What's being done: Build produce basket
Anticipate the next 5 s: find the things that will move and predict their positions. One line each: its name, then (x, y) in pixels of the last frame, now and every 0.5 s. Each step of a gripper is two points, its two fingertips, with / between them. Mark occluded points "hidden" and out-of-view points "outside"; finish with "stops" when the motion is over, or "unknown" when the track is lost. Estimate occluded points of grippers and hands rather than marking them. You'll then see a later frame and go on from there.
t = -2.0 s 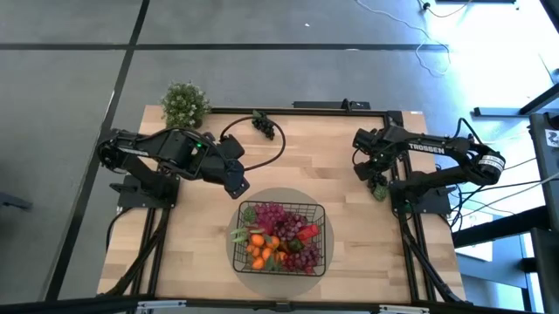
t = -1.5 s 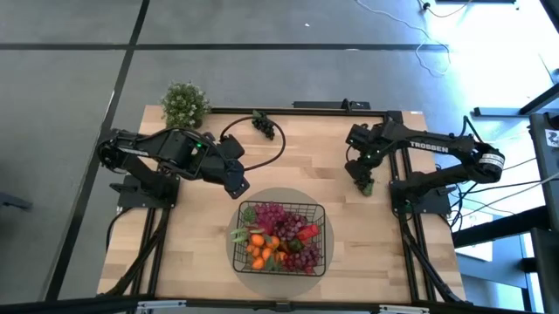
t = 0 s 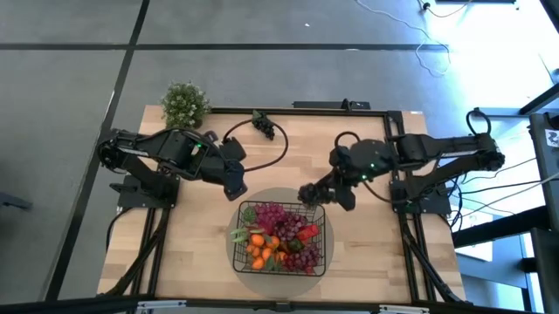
dark grape bunch: (310, 195) (315, 215) (310, 234) (309, 239) stops
robot's left gripper: (238, 162)/(241, 167) (254, 179)/(255, 185) (255, 183)/(255, 189) (253, 191)/(253, 197) (253, 192)/(253, 198) (253, 192)/(253, 198) (253, 192)/(253, 198) (253, 189)/(253, 195) (252, 154)/(255, 159) (250, 126)/(254, 129) (261, 135)/(265, 137)
robot's right gripper: (318, 185)/(318, 185) (318, 204)/(318, 204) (307, 231)/(307, 231) (310, 235)/(310, 235) (309, 232)/(309, 231) (309, 231)/(309, 230) (308, 230)/(308, 226) (310, 230)/(310, 223) (318, 199)/(318, 192) (327, 170)/(327, 163) (331, 161)/(332, 154)

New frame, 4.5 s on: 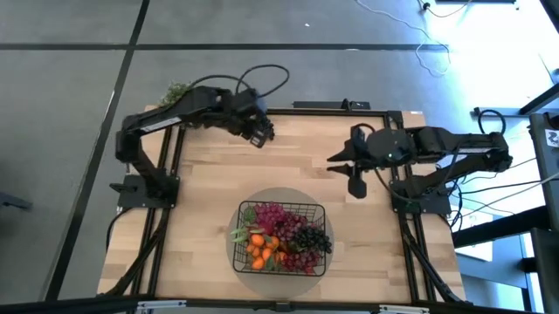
robot's left gripper: (250, 126)/(254, 129) (261, 135)/(265, 137) (267, 124)/(271, 126) (267, 121)/(270, 122) (266, 123)/(269, 125) (265, 123)/(268, 125) (268, 126)/(271, 128) (268, 125)/(271, 127) (270, 126)/(270, 126) (273, 128)/(273, 128) (278, 127)/(278, 127)
robot's right gripper: (327, 170)/(327, 163) (331, 161)/(332, 154) stops

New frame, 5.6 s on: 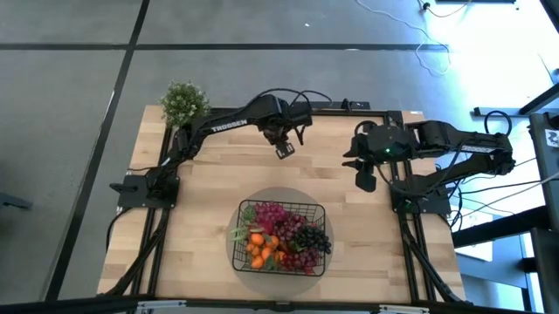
dark grape bunch: (273, 134) (270, 158) (265, 201) (275, 215) (278, 222) (279, 226) stops
robot's left gripper: (277, 136)/(277, 136) (275, 152)/(275, 152) (271, 188)/(271, 188) (273, 217)/(273, 217) (275, 226)/(275, 226) (274, 228)/(274, 228) (271, 231)/(272, 236) (265, 214)/(265, 217) (248, 191)/(248, 191) (216, 171)/(216, 171) (202, 162)/(202, 162)
robot's right gripper: (342, 164)/(343, 157) (351, 161)/(352, 155) (351, 163)/(352, 157) (351, 167)/(352, 161) (352, 171)/(352, 165) (352, 172)/(352, 165) (354, 181)/(353, 175) (356, 179)/(355, 175) (364, 167)/(364, 167) (367, 161)/(367, 161) (379, 159)/(379, 159)

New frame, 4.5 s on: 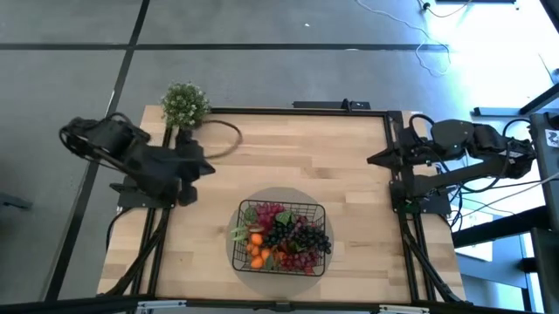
robot's left gripper: (216, 171)/(216, 171) (202, 162)/(202, 162) (192, 157)/(192, 157) (185, 155)/(185, 155) (196, 162)/(196, 162) (209, 174)/(209, 174) (217, 183)/(217, 183) stops
robot's right gripper: (367, 161)/(367, 161) (379, 159)/(379, 159) (382, 165)/(382, 165) (379, 166)/(379, 166) (379, 164)/(379, 164) (365, 173)/(365, 173) (357, 182)/(357, 182) (354, 186)/(354, 186) stops

